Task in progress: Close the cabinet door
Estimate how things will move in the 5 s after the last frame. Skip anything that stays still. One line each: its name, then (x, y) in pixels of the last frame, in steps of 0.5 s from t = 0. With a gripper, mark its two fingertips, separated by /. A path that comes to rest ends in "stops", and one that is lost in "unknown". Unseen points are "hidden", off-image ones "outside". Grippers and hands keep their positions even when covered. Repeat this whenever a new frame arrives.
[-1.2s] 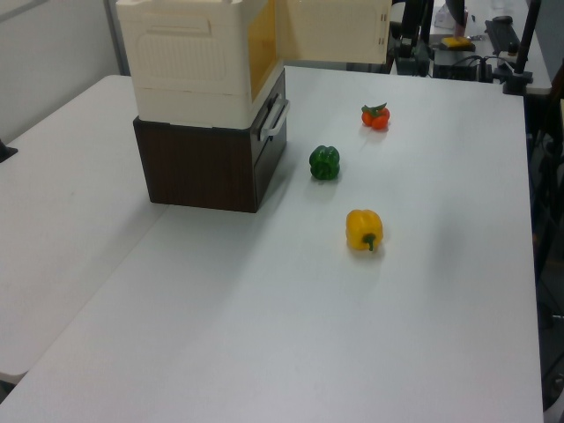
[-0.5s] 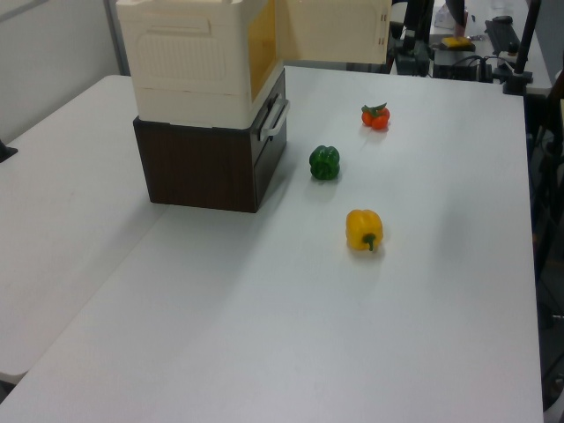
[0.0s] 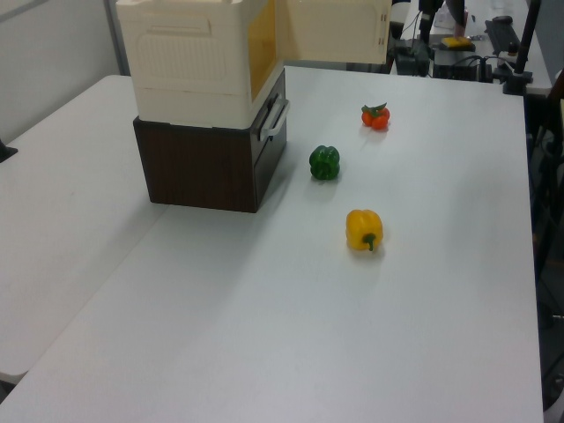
cream cabinet door: (333, 24) (333, 24) (333, 24) (332, 26) (325, 33) (307, 40) (282, 45) (270, 46) stops
black robot gripper: (424, 39)/(426, 36) (410, 13)/(412, 11) (380, 15)/(381, 12) (366, 24)/(368, 21) (349, 31)/(350, 29) (320, 38)/(321, 35) (288, 44)/(288, 41) (271, 43)/(270, 40) (272, 42)/(271, 39) (308, 49)/(307, 46) (389, 55)/(391, 52)

